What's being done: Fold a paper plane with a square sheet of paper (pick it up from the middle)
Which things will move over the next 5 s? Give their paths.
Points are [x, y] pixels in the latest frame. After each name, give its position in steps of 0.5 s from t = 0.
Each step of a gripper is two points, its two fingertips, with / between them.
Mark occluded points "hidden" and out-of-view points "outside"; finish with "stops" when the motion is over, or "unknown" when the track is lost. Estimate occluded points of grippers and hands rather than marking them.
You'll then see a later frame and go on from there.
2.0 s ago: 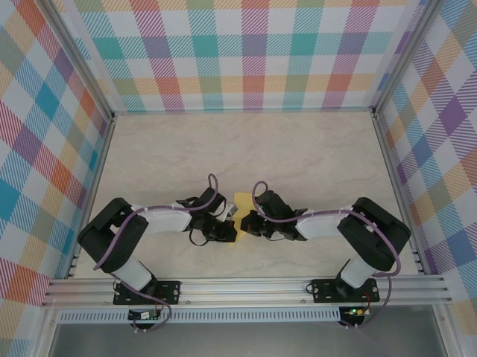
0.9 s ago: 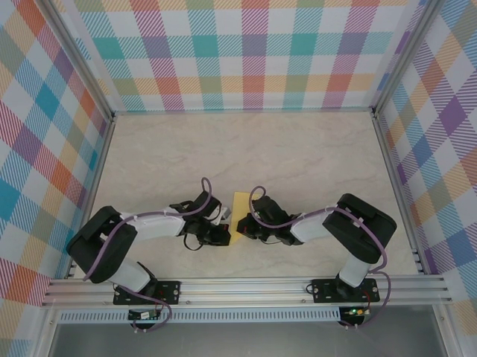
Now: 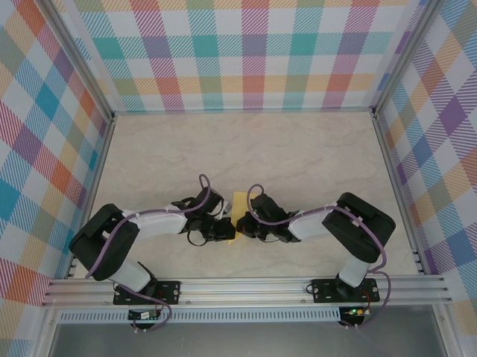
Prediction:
robot's left gripper: [234, 238]/[235, 238] [234, 239]/[234, 239] [234, 239]/[234, 239] [234, 239]/[234, 239] [233, 239]/[233, 239] [231, 239]/[231, 239] [229, 239]/[230, 239] [222, 237]/[228, 237] [222, 228]/[236, 230] [225, 230]/[241, 234] [227, 229]/[238, 232]
robot's right gripper: [236, 228]/[237, 228] [240, 224]/[241, 224] [260, 212]/[261, 212] [249, 219]/[249, 219] [262, 209]/[264, 211] [255, 210]/[260, 214] [250, 213]/[256, 216] [248, 209]/[252, 212] [245, 206]/[250, 209] stops

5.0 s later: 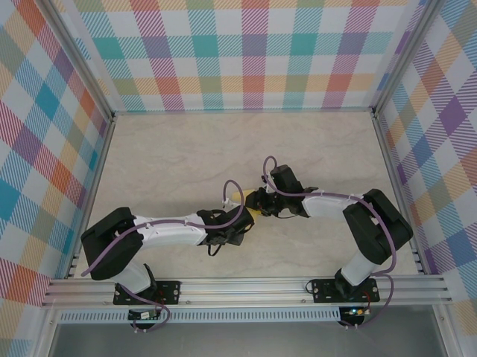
robot's right gripper: [244, 205]/[249, 208] [245, 206]/[248, 208] [245, 206]/[248, 208] [249, 202]/[256, 206] [261, 212]/[266, 215] [243, 218]/[244, 219] [234, 214]/[235, 214] stops

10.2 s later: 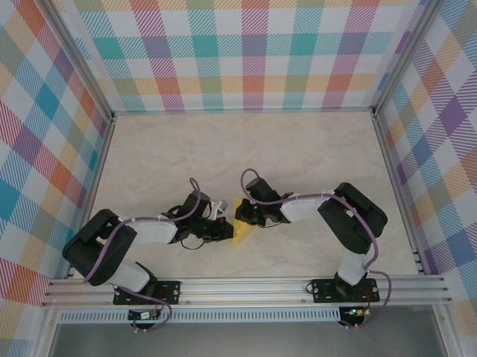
robot's left gripper: [236, 235]/[236, 235] [236, 239]/[236, 238] [235, 242]/[237, 242] [235, 243]/[236, 242] [236, 246]/[236, 246] [231, 247]/[233, 246] [238, 230]/[240, 229] [240, 239]/[242, 238] [239, 250]/[241, 250] [231, 240]/[234, 239] [233, 229]/[234, 228]

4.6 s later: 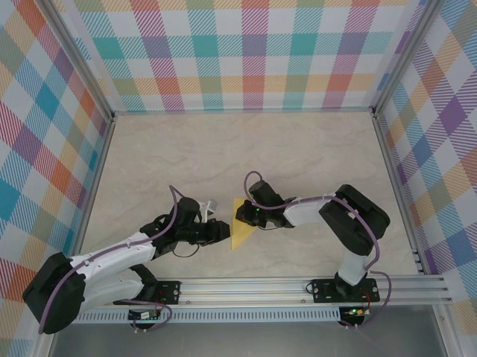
robot's left gripper: [229, 234]/[232, 233] [234, 228]/[236, 227] [237, 230]/[237, 230] [239, 231]/[239, 231] [239, 231]/[239, 231] [239, 231]/[239, 231] [239, 231]/[239, 231] [239, 231]/[239, 231] [242, 221]/[244, 220] [244, 229]/[246, 228] [234, 244]/[237, 243]
robot's right gripper: [238, 218]/[240, 218] [238, 218]/[240, 219] [239, 217]/[241, 218] [242, 214]/[244, 215] [247, 211]/[248, 211] [258, 192]/[260, 193] [249, 188]/[250, 189] [245, 212]/[245, 212] stops

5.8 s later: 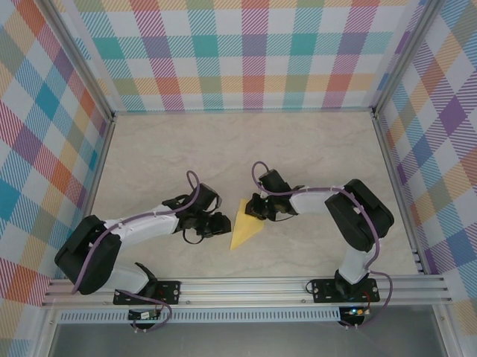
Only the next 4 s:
robot's left gripper: [223, 231]/[229, 230] [225, 228]/[234, 226] [231, 227]/[239, 225] [228, 226]/[237, 224] [224, 220]/[235, 217] [231, 220]/[245, 217] [232, 224]/[242, 223] stops
robot's right gripper: [246, 213]/[247, 214] [254, 212]/[261, 215] [260, 222]/[266, 226] [256, 222]/[265, 228] [255, 217]/[267, 225] [256, 218]/[267, 226] [254, 219]/[265, 227] stops

